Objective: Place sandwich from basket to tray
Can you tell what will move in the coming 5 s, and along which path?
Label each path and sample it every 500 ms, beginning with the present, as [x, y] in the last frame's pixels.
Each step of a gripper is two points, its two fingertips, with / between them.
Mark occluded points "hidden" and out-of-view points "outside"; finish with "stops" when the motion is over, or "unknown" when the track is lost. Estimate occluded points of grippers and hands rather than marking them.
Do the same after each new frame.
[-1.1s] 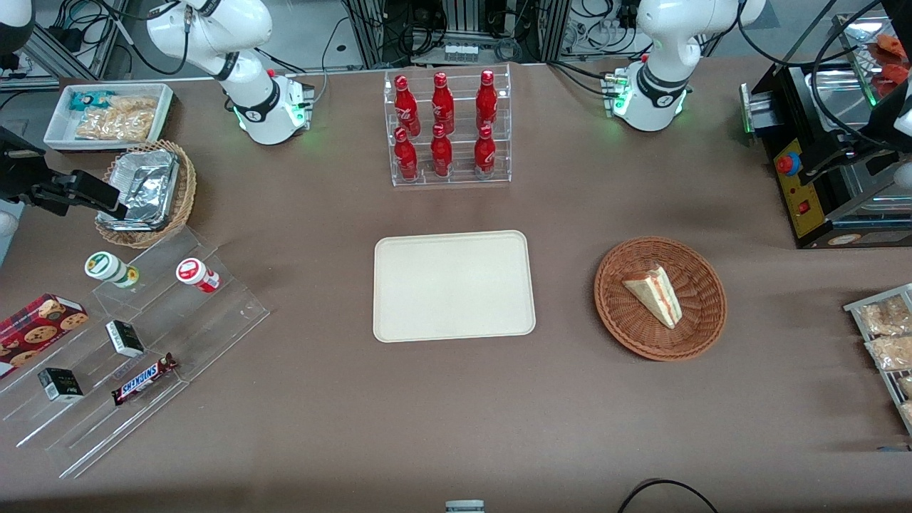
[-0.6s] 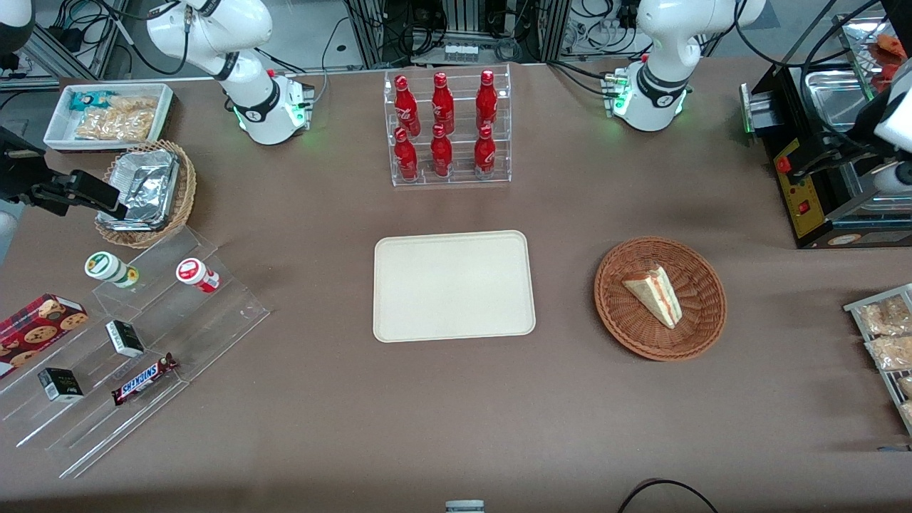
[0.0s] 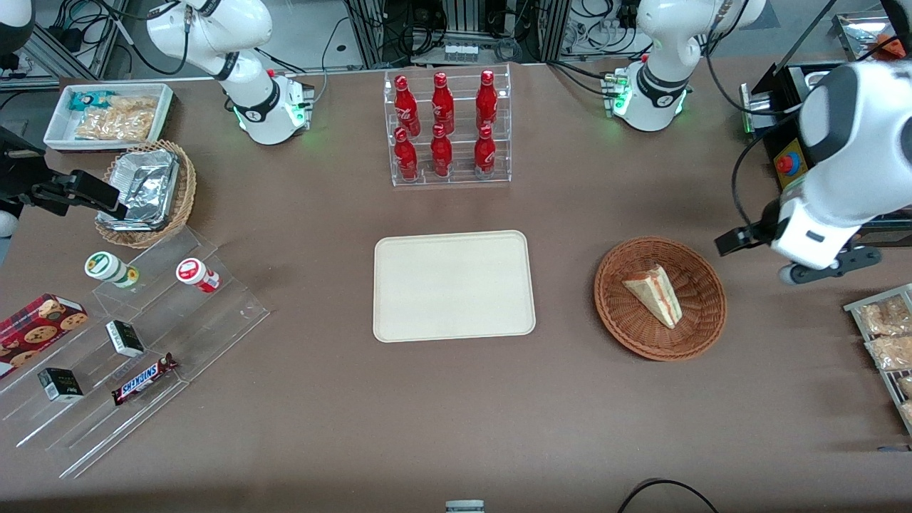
triangular sandwich: [654, 295] [654, 295] [654, 295] [654, 295] [654, 295] [654, 297] [620, 294] [559, 287] [499, 284] [461, 284] [454, 280]
gripper: [722, 251]/[769, 237] [681, 269]/[715, 245] [658, 284]/[688, 259] [641, 289]/[670, 266] [639, 290]/[667, 267] [641, 287]/[657, 274] [655, 282]/[662, 276] [578, 258]/[588, 254] [490, 261]/[496, 260] [455, 260]/[461, 260] [447, 260]/[461, 260]

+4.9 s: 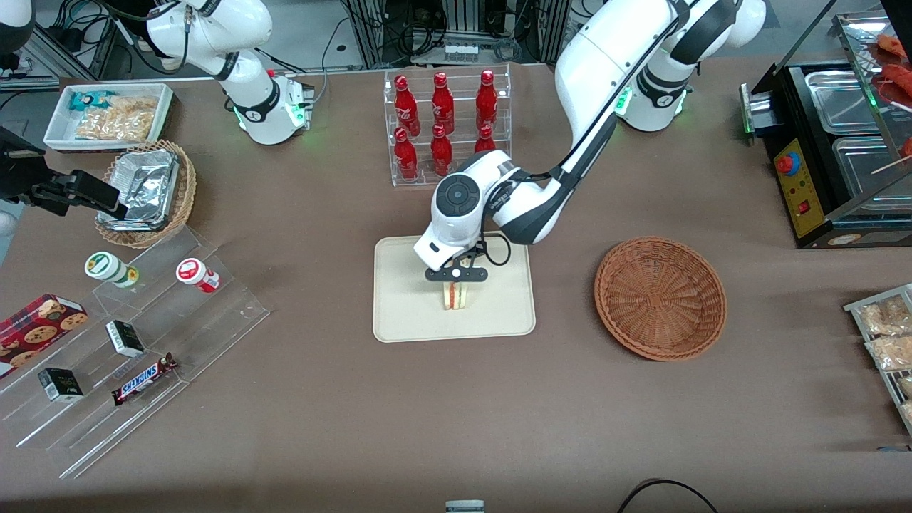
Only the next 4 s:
gripper: [451, 260]/[458, 260] [440, 268]/[474, 267] [535, 258]/[582, 244] [661, 250]/[709, 227] [733, 223]/[786, 202] [771, 199]/[829, 184] [785, 186]/[843, 174] [764, 180]/[826, 174] [776, 166]/[840, 160]

